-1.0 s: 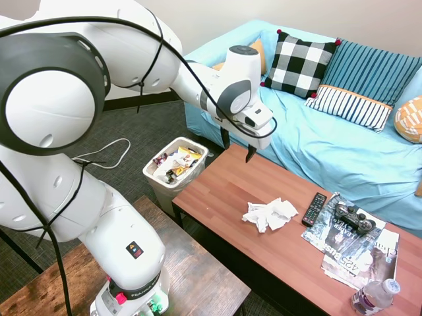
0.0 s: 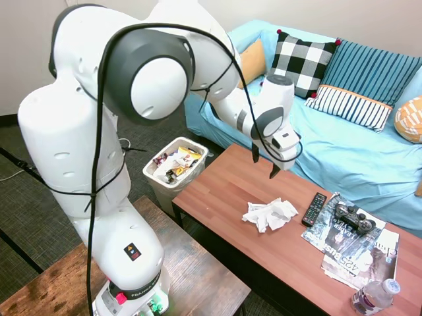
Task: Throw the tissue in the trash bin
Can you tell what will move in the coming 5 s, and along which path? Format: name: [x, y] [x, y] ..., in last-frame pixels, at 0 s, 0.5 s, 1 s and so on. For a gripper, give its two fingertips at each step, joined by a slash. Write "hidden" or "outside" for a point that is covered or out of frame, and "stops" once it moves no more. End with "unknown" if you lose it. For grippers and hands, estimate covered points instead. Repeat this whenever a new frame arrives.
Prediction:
crumpled white tissue: [270, 215] [270, 215] [270, 215] [270, 215] [270, 215] [268, 215] [268, 214] [257, 190] [232, 167] [201, 158] [174, 152]
robot gripper: [256, 163]/[270, 178] [265, 181]/[278, 197] [267, 195]/[280, 211] [267, 204]/[278, 219] [265, 207]/[275, 221] [268, 210]/[272, 216] [269, 207]/[272, 211] [257, 181]/[259, 184] [230, 157]/[232, 159] [199, 148]/[201, 150] [171, 141]/[174, 143]

